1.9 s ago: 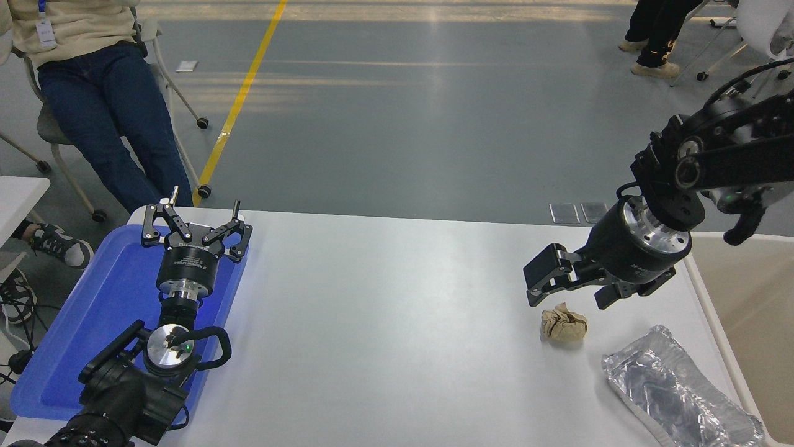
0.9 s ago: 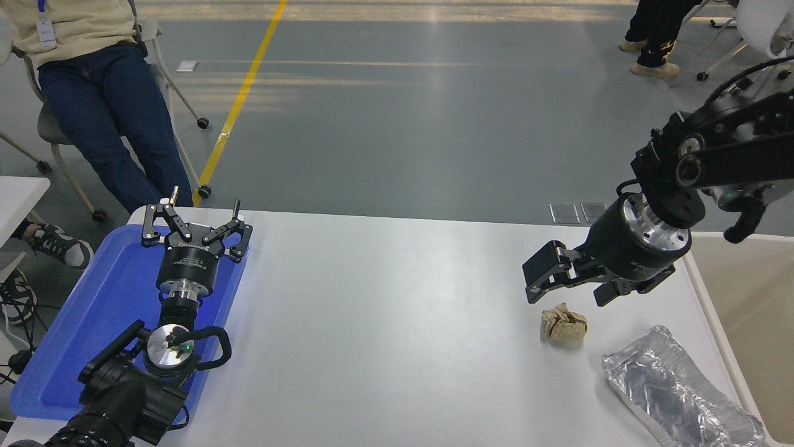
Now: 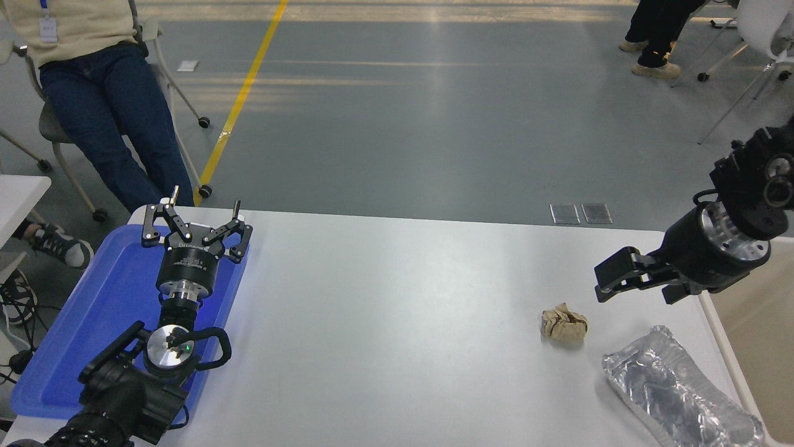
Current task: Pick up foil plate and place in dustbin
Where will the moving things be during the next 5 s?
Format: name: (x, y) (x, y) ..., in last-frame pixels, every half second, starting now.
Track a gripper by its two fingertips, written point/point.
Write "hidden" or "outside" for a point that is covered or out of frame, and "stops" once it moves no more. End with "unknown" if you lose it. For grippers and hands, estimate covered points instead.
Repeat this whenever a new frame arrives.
crumpled foil plate: (680, 397) (680, 397) (680, 397) (680, 397) (680, 397) (680, 397) (680, 397) (680, 394) (679, 384) (686, 354) (703, 322)
robot's right gripper: (596, 293)/(658, 296) (657, 320)/(718, 320) (661, 352)/(717, 352) (660, 368)/(712, 368) (662, 379)/(711, 373) (660, 381)/(704, 373) (687, 374)/(687, 374) (690, 373)/(690, 373) (697, 369)/(697, 369) (705, 337)/(705, 337) (724, 301)/(724, 301)

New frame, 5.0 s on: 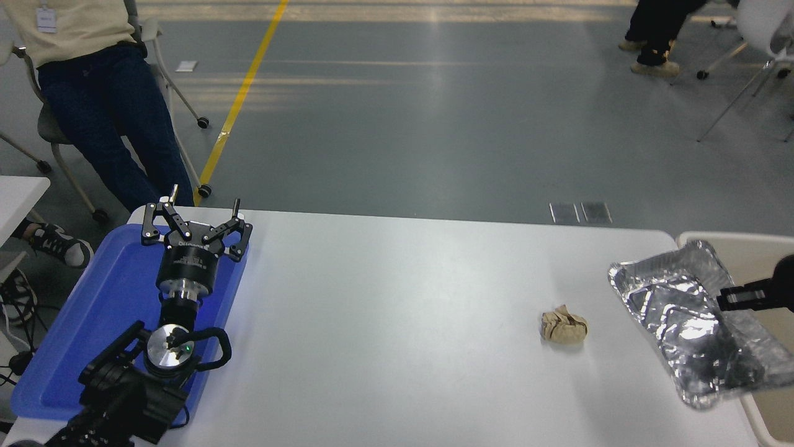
crumpled foil plate: (703, 322) (701, 282) (720, 279) (779, 291) (792, 264) (791, 277) (788, 331) (782, 337) hidden hidden hidden
robot's right gripper: (724, 300)/(724, 300) (728, 253)/(728, 253) (751, 253)/(751, 253) outside outside outside outside outside outside (739, 273)/outside (694, 237)/(748, 245)

